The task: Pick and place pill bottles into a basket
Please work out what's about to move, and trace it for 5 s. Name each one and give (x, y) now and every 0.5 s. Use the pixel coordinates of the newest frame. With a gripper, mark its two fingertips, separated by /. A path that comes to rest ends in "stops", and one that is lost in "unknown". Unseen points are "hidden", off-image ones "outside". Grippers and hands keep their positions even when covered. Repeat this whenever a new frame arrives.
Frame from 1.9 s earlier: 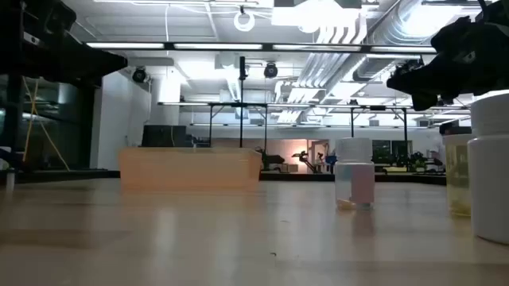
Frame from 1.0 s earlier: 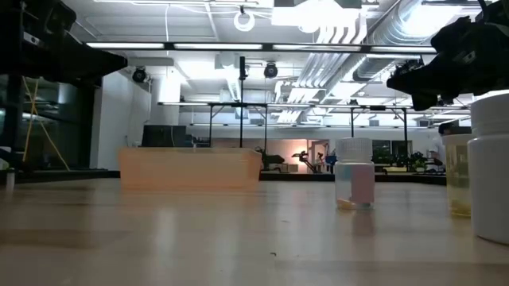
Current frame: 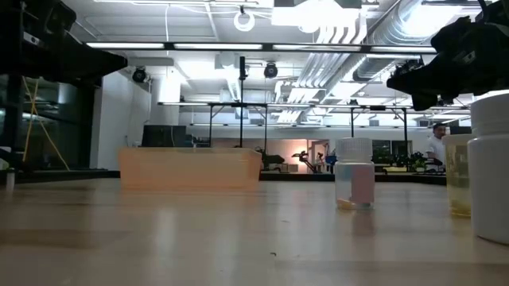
robot's right gripper: (386, 82)/(386, 82) (386, 82)/(386, 82) (386, 82)/(386, 82) (386, 84)/(386, 84) (381, 86)/(381, 86) (385, 43)/(385, 44) (373, 8)/(364, 26) outside/(328, 6) outside (317, 18)/(299, 39) (330, 80)/(313, 92)

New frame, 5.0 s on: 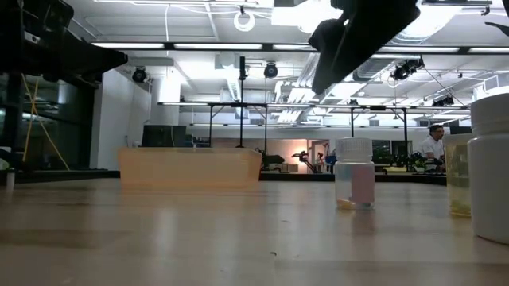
clear pill bottle with pink label: (355, 173) (355, 173) (355, 173) (355, 173) (348, 169) (315, 149) (281, 128) (253, 109) (228, 90) (220, 99) (225, 144)
robot's right gripper: (330, 80)/(313, 92) (350, 133)/(330, 139) (356, 142)/(335, 148) (353, 153)/(334, 158) (352, 154)/(336, 158) (349, 154)/(338, 157) (297, 131)/(291, 135) (234, 77)/(232, 80) (224, 74)/(224, 75) (215, 81)/(215, 82) (226, 133)/(225, 134)

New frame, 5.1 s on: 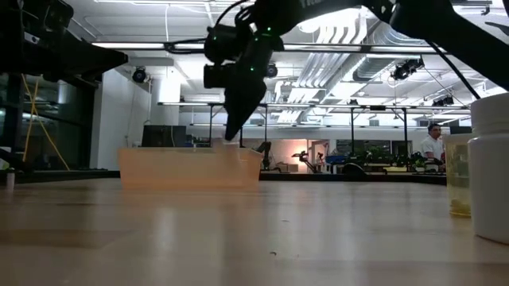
clear pill bottle with pink label: (227, 154) (227, 163) (227, 165) (227, 167) hidden hidden hidden hidden hidden hidden hidden
robot's right gripper: (227, 139)/(226, 140) (224, 149)/(224, 150) (223, 154)/(223, 156) (225, 137)/(225, 140) (255, 104)/(253, 113) (300, 78)/(295, 95) (336, 32)/(322, 49) (378, 8)/(359, 36) (466, 108)/(426, 114) (481, 141)/(434, 141) (466, 144)/(422, 144)

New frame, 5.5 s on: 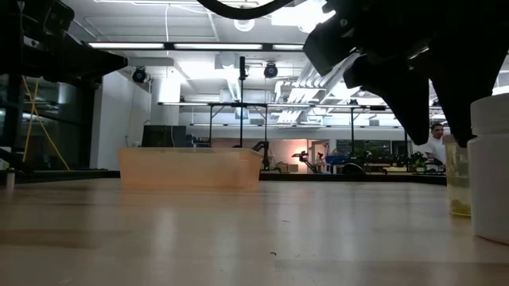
yellow pill bottle: (464, 176) (464, 176) (464, 176) (464, 176) (455, 176) (407, 160) (333, 133) (259, 106) (228, 96) stops
robot's right gripper: (466, 144)/(423, 143) (507, 165)/(456, 158) (504, 168)/(452, 162) (498, 169)/(452, 164) (485, 167)/(458, 164) (449, 161)/(430, 160) (300, 91)/(294, 94) (242, 91)/(240, 92) (233, 98)/(232, 98) (230, 94)/(230, 94) (233, 98)/(234, 98)

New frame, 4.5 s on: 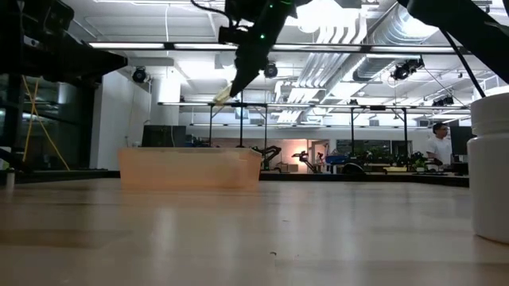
yellow pill bottle: (225, 94) (227, 96) (239, 128) (244, 143) (249, 147) hidden hidden hidden hidden hidden hidden
robot's right gripper: (230, 94)/(230, 94) (233, 98)/(234, 98) (246, 128)/(246, 128) (253, 140)/(252, 140) (255, 147)/(254, 147) (256, 151)/(254, 150) (254, 151)/(253, 151) (255, 152)/(254, 150) (253, 107)/(253, 110) outside outside/(298, 1)

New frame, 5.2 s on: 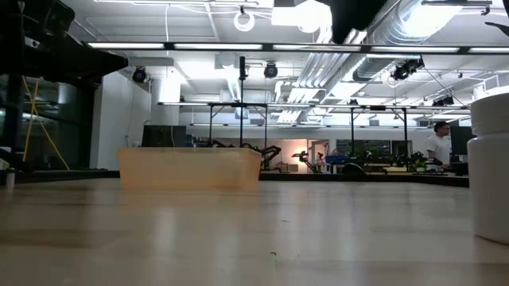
large white pill bottle: (498, 168) (498, 168) (498, 168) (468, 159) (393, 136) (319, 113) (263, 100) (221, 92) (226, 126) (236, 149) (239, 153)
robot's right gripper: (355, 30)/(337, 43) outside/(406, 42) outside/(464, 108) outside/(465, 147) outside/(457, 145) (347, 124)/(330, 131) (232, 58)/(228, 63) (221, 81)/(220, 83) (226, 115)/(226, 114) (236, 137)/(235, 137) (242, 151)/(241, 152)

